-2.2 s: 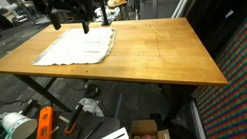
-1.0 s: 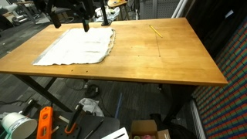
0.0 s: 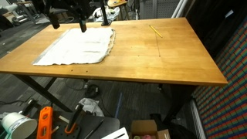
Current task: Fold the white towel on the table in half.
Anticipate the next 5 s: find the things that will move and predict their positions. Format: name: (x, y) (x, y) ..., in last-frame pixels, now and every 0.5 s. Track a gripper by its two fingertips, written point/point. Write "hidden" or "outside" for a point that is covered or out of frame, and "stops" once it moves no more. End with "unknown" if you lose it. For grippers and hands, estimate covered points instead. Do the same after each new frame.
gripper: (85, 31)/(60, 28) (79, 22)/(60, 21) (94, 31)/(78, 29) (108, 43)/(94, 41) (114, 51)/(100, 49) (111, 54)/(101, 52) (103, 52)/(101, 52) (91, 47)/(89, 47) (70, 47)/(70, 47) (70, 46)/(62, 47) (94, 38)/(79, 40)

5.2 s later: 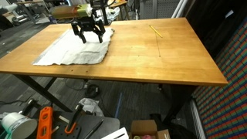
white towel: (78, 47) (78, 47) (78, 47) (78, 47) (77, 47) (76, 46) (73, 46) (70, 46) (65, 45) (57, 45) (55, 45)
gripper: (101, 42)/(86, 43) (110, 50)/(96, 49) (112, 52)/(98, 50) (109, 53)/(94, 51) (105, 53)/(92, 51) (99, 53)/(95, 52) (91, 50)/(91, 49) (78, 46)/(77, 46) (60, 44)/(59, 45) (37, 41)/(37, 42) (32, 43)/(32, 43)

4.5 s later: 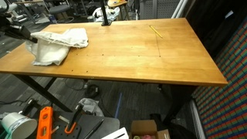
gripper: (36, 41)/(36, 41) (33, 43)/(32, 43) (41, 53)/(37, 55) (47, 58)/(35, 63) (49, 57)/(33, 60) (49, 52)/(32, 53) (58, 39)/(44, 41) (61, 22)/(46, 27) (58, 10)/(41, 14) (57, 15)/(39, 19) (62, 17)/(42, 17)

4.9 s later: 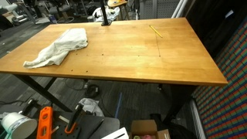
gripper: (61, 16)/(42, 17) (68, 23)/(52, 20) (82, 30)/(69, 28) (87, 36)/(75, 34) (88, 41)/(76, 38) (84, 44)/(76, 42) (76, 45)/(75, 45) (76, 38)/(74, 38) (63, 26)/(61, 25) (44, 21)/(41, 22) (64, 19)/(53, 20)

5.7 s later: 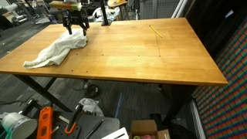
white towel: (59, 48) (59, 48) (59, 48) (58, 48) (57, 48) (56, 46) (54, 47) stops
gripper: (85, 35)/(72, 34) (86, 42)/(73, 40) (81, 44)/(75, 43) (77, 38)/(76, 38) (65, 28)/(63, 28) (53, 24)/(51, 25) (53, 26)/(51, 27) (52, 27)/(48, 29) (53, 19)/(40, 22) (57, 12)/(40, 12) (62, 15)/(46, 14)

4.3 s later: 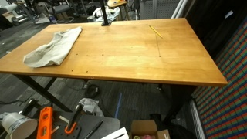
gripper: (55, 14)/(39, 16) (61, 14)/(44, 13) (62, 15)/(46, 14) (65, 15)/(51, 14) (71, 19)/(59, 18) (71, 29)/(59, 29) (64, 34)/(51, 32) (63, 36)/(49, 34) (59, 37)/(45, 34) (45, 38)/(29, 34) (38, 36)/(22, 33)

